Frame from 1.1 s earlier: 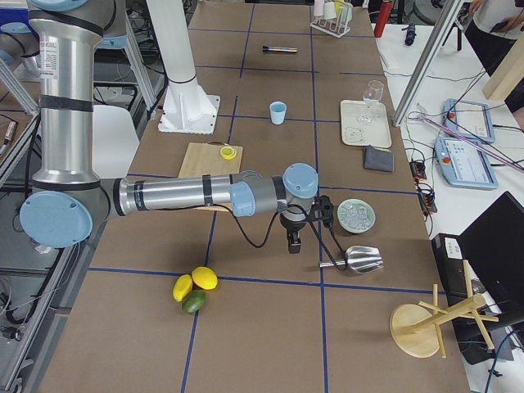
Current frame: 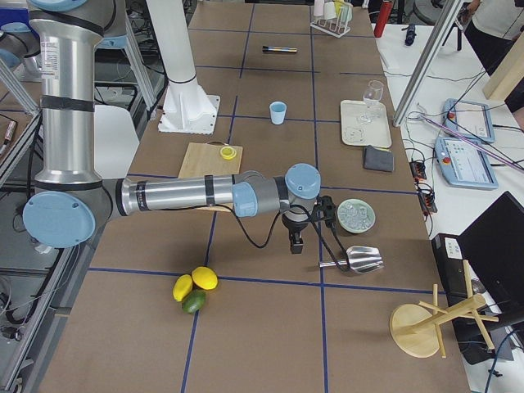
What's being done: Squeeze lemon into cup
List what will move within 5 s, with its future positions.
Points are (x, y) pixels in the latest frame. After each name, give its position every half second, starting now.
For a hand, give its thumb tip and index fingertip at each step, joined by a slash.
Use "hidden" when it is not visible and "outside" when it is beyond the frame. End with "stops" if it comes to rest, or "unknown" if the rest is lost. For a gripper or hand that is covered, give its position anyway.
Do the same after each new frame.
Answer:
light blue cup: (278, 112) (278, 112) (278, 112) (278, 112) (278, 112) (278, 112) (278, 112) (286, 114) (303, 119) (361, 149) (374, 156)
long reacher tool with green handle: (475, 145) (475, 145) (475, 145) (485, 130) (507, 98) (483, 96) (414, 123) (385, 136) (392, 135) (445, 149) (461, 153)
human hand: outside outside outside outside outside outside (455, 148)/(451, 160) (460, 146)/(458, 158) (470, 142)/(470, 155) outside outside

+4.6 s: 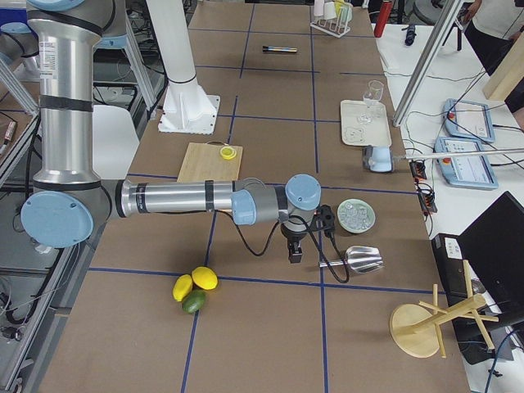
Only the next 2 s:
light blue cup: (380, 159) (372, 155) (356, 147) (320, 132) (285, 116)
long reacher tool with green handle: (463, 154) (460, 152) (451, 148) (434, 138) (416, 128)

